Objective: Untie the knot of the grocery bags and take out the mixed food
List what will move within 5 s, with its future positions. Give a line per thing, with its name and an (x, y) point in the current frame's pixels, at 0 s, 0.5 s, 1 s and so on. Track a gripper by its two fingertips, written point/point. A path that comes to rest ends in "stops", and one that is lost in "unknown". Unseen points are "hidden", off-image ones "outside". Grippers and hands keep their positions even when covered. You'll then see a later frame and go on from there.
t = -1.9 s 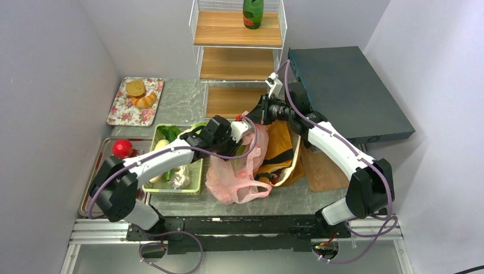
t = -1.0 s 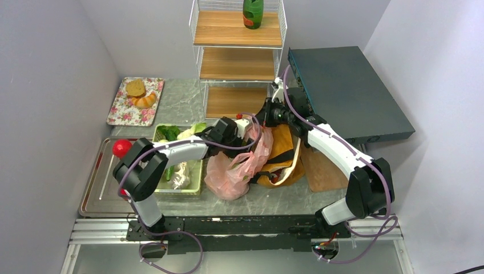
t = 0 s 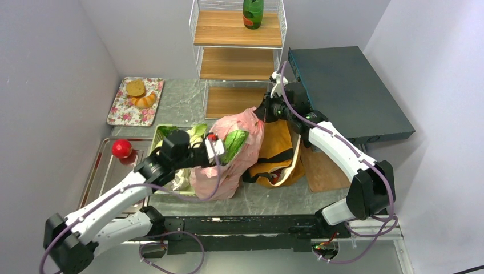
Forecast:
pink plastic bag: (228, 155) (231, 156) (234, 158) (234, 158) (234, 158) (234, 158) (232, 155) (230, 163) (228, 173) (227, 181) (226, 178)
orange canvas tote bag: (277, 153) (278, 150) (279, 146) (279, 145) stops
napa cabbage: (228, 154) (219, 122) (211, 91) (189, 100) (161, 125) (182, 146) stops
braided bread loaf: hidden hidden (227, 157) (227, 157) (227, 157) (227, 157) (226, 157) hidden hidden hidden (224, 176)
robot's left gripper: (225, 148)/(229, 164) (229, 136)/(233, 153) (223, 94)/(234, 108) (128, 51)/(146, 54) (151, 109)/(163, 112) (180, 132)/(190, 134) (173, 109)/(188, 121) (226, 154)/(224, 165) (228, 206)/(218, 219) (230, 182)/(225, 199) (235, 171)/(235, 172)
robot's right gripper: (254, 113)/(254, 113) (255, 118)/(255, 118) (257, 128)/(257, 128) (258, 131)/(258, 131) (258, 130)/(258, 130) (257, 129)/(257, 129) (251, 115)/(251, 115) (245, 119)/(245, 119) (238, 148)/(238, 148) (244, 164)/(244, 164) (242, 150)/(242, 150)

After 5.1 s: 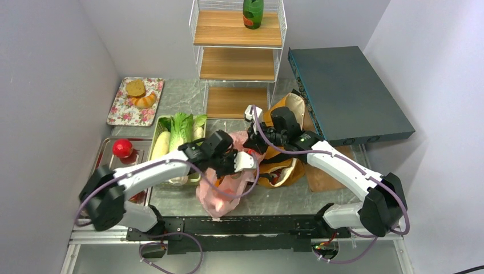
braided bread loaf: (224, 176) (223, 173) (223, 171) (222, 169) (224, 167) (222, 168) (225, 162) (229, 155) (233, 149) (224, 129) (211, 104)
robot's left gripper: (235, 172)/(235, 172) (226, 165)/(228, 177) (227, 165)/(228, 172) (230, 161)/(230, 161) (234, 170)/(233, 175) (219, 158)/(221, 166) (220, 155)/(223, 165) (225, 163)/(225, 163) (234, 156)/(234, 156) (219, 106)/(219, 106) (204, 92)/(204, 92)
robot's right gripper: (243, 145)/(243, 145) (248, 146)/(248, 146) (252, 146)/(252, 146) (247, 149)/(247, 149) (244, 145)/(244, 145) (244, 146)/(244, 146) (248, 142)/(248, 142) (244, 146)/(244, 146) (244, 148)/(244, 148) (245, 146)/(245, 146) (232, 126)/(243, 110)

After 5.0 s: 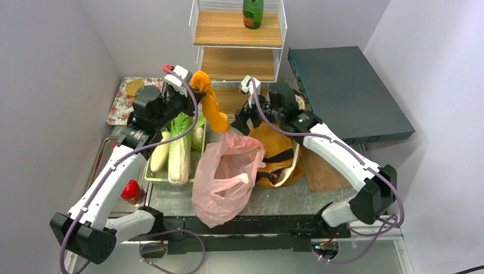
braided bread loaf: (209, 102) (212, 110) (215, 118) (218, 125) (216, 126) (208, 124) (195, 119) (176, 115) (149, 103) (134, 97) (134, 97)
robot's left gripper: (203, 92)/(203, 92) (208, 90)/(208, 90) (183, 84)/(201, 97) (174, 108)/(187, 116) (188, 123)/(202, 136) (194, 126)/(207, 141) (203, 136)/(203, 136) (170, 128)/(170, 128) (131, 101)/(131, 101) (124, 100)/(137, 102) (125, 66)/(145, 79)
robot's right gripper: (231, 124)/(243, 107) (212, 106)/(223, 88) (219, 108)/(219, 106) (222, 120)/(222, 118) (213, 112)/(213, 110) (210, 119)/(210, 117) (209, 119)/(208, 115) (226, 107)/(230, 84) (238, 102)/(247, 80) (246, 121)/(255, 103) (262, 118)/(273, 98)

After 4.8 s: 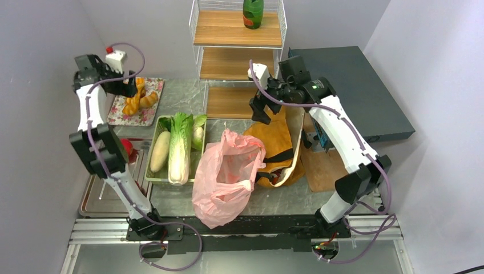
pink plastic bag: (226, 178) (226, 178) (223, 171) (221, 163) (214, 157) (215, 157) (221, 163) (218, 167) (214, 169) (206, 166) (201, 164)
orange canvas tote bag: (278, 144) (276, 148) (278, 152) (277, 157) (270, 158) (268, 152) (270, 148) (270, 148) (269, 149) (264, 154) (261, 158)
orange Fox's candy bag: (275, 176) (275, 176) (275, 176) (272, 174) (267, 173) (265, 173) (265, 173) (265, 173) (264, 172) stops
orange candy bag with white stripe: hidden hidden hidden (267, 148) (264, 145) (262, 143) (260, 143) (259, 143) (257, 142) (256, 145) (255, 147)
robot's left gripper: (119, 85)/(138, 90) (207, 127)/(213, 148) (218, 156)/(218, 156) (205, 137)/(210, 145) (192, 109)/(205, 126) (204, 95)/(213, 122) (255, 121)/(245, 148) (261, 149)/(251, 159) (248, 153)/(248, 153) (227, 169)/(227, 169) (231, 167)/(231, 167)
robot's right gripper: (253, 119)/(262, 100) (276, 135)/(288, 118) (279, 136)/(279, 136) (265, 124)/(265, 124) (240, 132)/(240, 132) (240, 130)/(244, 119) (263, 129)/(264, 127) (263, 136)/(263, 136) (266, 147)/(270, 139) (266, 169)/(266, 155) (264, 178)/(261, 162)

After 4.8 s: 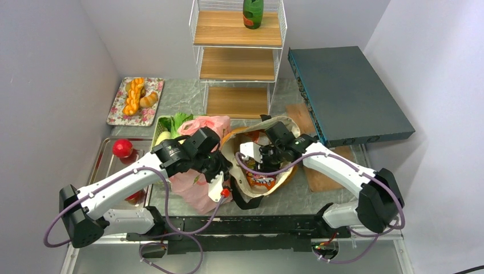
orange Fox's candy bag: (261, 173) (261, 171) (260, 150) (254, 116) (247, 114) (243, 114) (240, 101) (239, 92) (237, 93) (240, 88) (249, 77)
robot's left gripper: (231, 167)/(231, 167) (231, 168)/(231, 168) (231, 166)/(231, 166) (236, 152)/(224, 172) (225, 110)/(222, 139) (245, 106)/(237, 129) (226, 106)/(226, 109) (229, 94)/(230, 96) (231, 96)/(232, 101) (204, 75)/(216, 98) (197, 79)/(210, 102)
robot's right gripper: (262, 172)/(261, 160) (261, 172)/(261, 170) (262, 144)/(262, 143) (259, 95)/(259, 95) (250, 114)/(250, 114) (241, 118)/(241, 118) (254, 106)/(258, 82) (236, 108)/(239, 77) (234, 95)/(234, 91) (250, 87)/(251, 86) (252, 63)/(252, 62)

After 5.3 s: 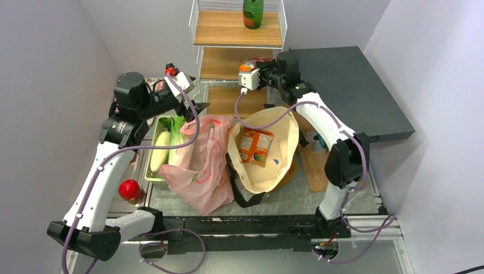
orange candy bag with white stripe: (256, 147) (256, 147) (256, 147) (256, 147) (253, 145) (251, 142) (252, 135) (252, 123) (248, 109) (235, 82) (240, 86)
robot's left gripper: (197, 80)/(210, 103) (199, 83)/(210, 107) (201, 86)/(211, 110) (203, 89)/(213, 111) (203, 92)/(212, 114) (202, 91)/(212, 114) (204, 88)/(213, 111) (237, 108)/(232, 137) (238, 106)/(239, 108) (237, 91)/(237, 93) (238, 88)/(237, 99)
robot's right gripper: (256, 65)/(256, 64) (259, 75)/(258, 56) (262, 93)/(261, 70) (260, 142)/(257, 129) (257, 169)/(253, 152) (253, 153)/(253, 153) (258, 129)/(258, 129) (255, 118)/(255, 118) (258, 105)/(264, 80) (252, 93)/(260, 75) (247, 88)/(247, 87)

